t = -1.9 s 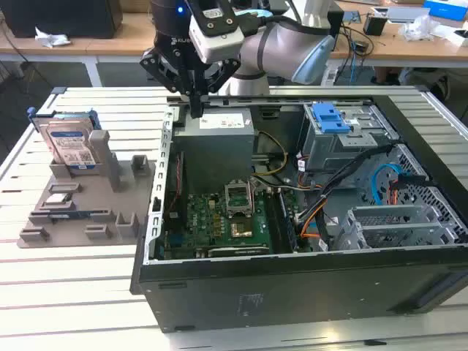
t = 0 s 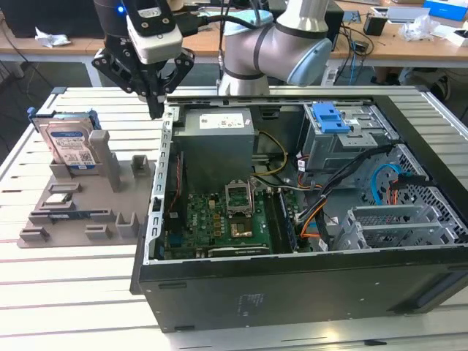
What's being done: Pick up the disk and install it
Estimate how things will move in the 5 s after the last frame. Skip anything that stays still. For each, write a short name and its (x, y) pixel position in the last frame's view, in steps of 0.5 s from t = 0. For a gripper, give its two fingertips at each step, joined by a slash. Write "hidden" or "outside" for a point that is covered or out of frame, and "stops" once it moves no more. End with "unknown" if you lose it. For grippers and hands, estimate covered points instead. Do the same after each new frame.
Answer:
gripper: (154, 116)/(153, 116) (144, 116)/(143, 116) (136, 116)/(136, 116) (127, 116)/(127, 116) (120, 116)/(119, 116) (112, 116)/(111, 116) (103, 115)/(103, 115) (95, 115)/(94, 115) (85, 115)/(84, 115) (80, 115)/(80, 115) (76, 115)/(76, 115)

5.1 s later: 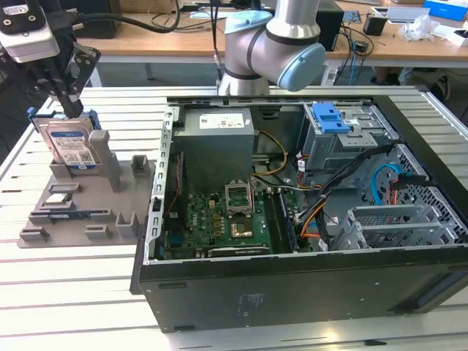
gripper: (75, 115)/(75, 115) (70, 115)/(69, 115) (64, 115)/(63, 115) (60, 115)/(60, 115) (55, 115)/(55, 115) (49, 115)/(49, 115) (42, 113)/(42, 113) (31, 111)/(31, 111) (28, 112)/(28, 112) (32, 113)/(32, 113) (34, 113)/(34, 113)

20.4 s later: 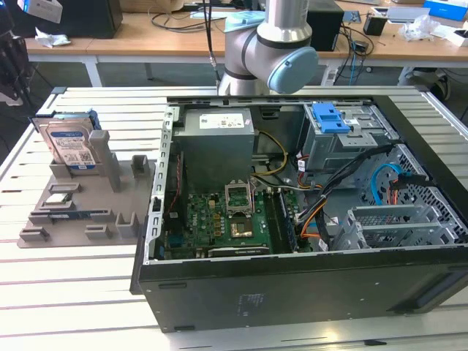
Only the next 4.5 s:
gripper: (28, 113)/(27, 114) (31, 106)/(23, 120) (32, 103)/(21, 122) (34, 104)/(20, 123) (37, 103)/(23, 121) (42, 96)/(29, 114) (45, 94)/(33, 111) stops

